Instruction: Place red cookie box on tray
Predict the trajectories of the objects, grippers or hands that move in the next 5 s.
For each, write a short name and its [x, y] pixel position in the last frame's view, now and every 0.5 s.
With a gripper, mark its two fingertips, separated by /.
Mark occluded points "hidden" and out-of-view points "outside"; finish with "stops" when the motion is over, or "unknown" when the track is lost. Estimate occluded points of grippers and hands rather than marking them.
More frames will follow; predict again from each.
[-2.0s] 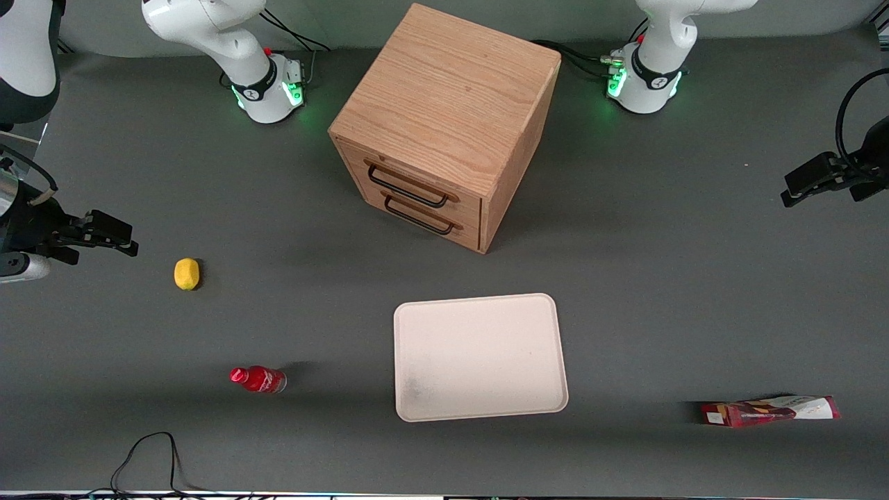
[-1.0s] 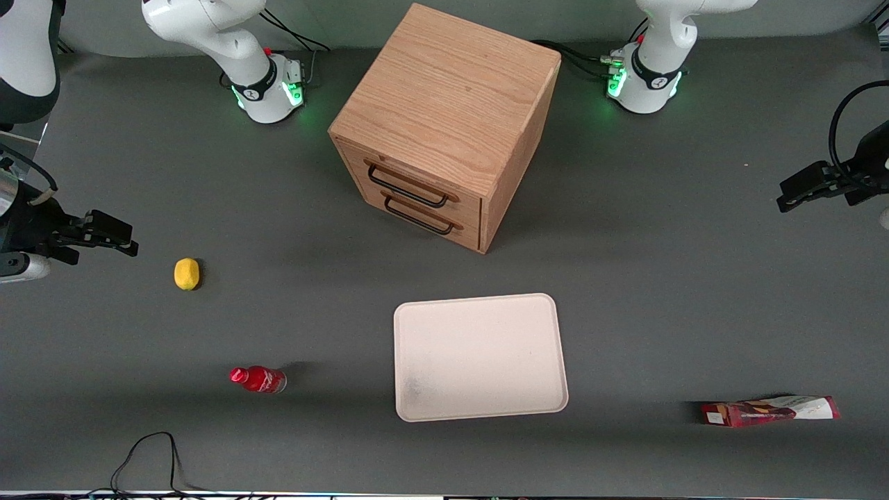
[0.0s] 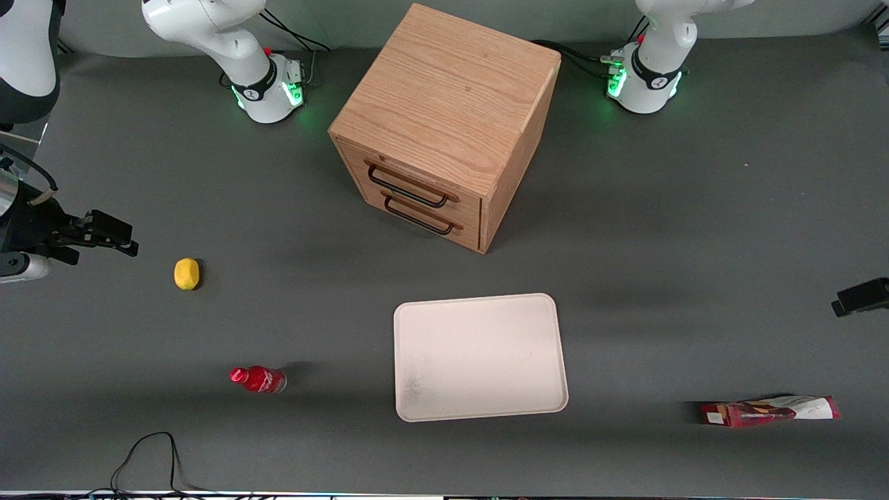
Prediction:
gripper: [836, 310]/outside [837, 356]/outside [855, 369]/outside [888, 391]/[884, 335] [869, 397]/[852, 340] [812, 407]/[798, 358] [789, 421]/[773, 375] [784, 428]/[767, 383] [775, 425]/[759, 383] [765, 409]/[762, 400] [765, 405]/[765, 403]

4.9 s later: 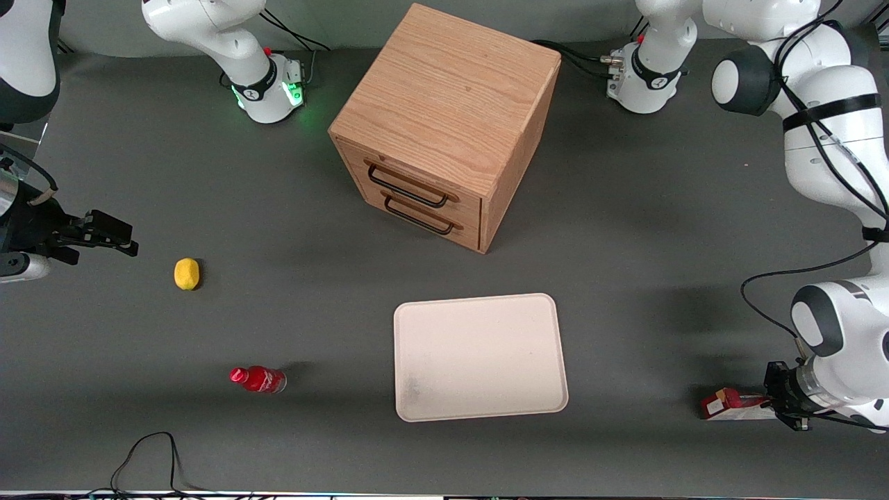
red cookie box: [768, 406] [811, 380] [846, 354] [847, 330] [717, 302] [617, 279] [570, 278] [554, 315] [551, 331] [550, 341] [550, 342]
gripper: [764, 405]/[763, 403] [796, 396]/[795, 394] [861, 348]/[860, 345] [857, 326]/[856, 324] [703, 302]/[705, 300] [605, 270]/[607, 270] [565, 261]/[568, 261] [550, 312]/[552, 311] [549, 333]/[551, 332] [543, 338]/[545, 337] [537, 342]/[559, 339]

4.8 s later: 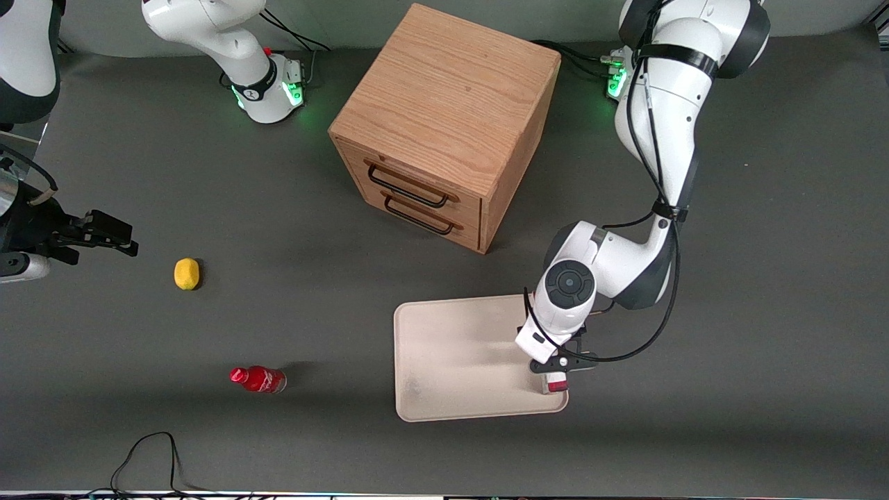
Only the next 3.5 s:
gripper: [541, 340]/[552, 339] [538, 334]/[581, 327] [568, 278]/[624, 268] [630, 248]/[692, 238] [772, 218]/[840, 217] [783, 221]/[851, 222] [781, 217]/[848, 217] [783, 215]/[849, 213]

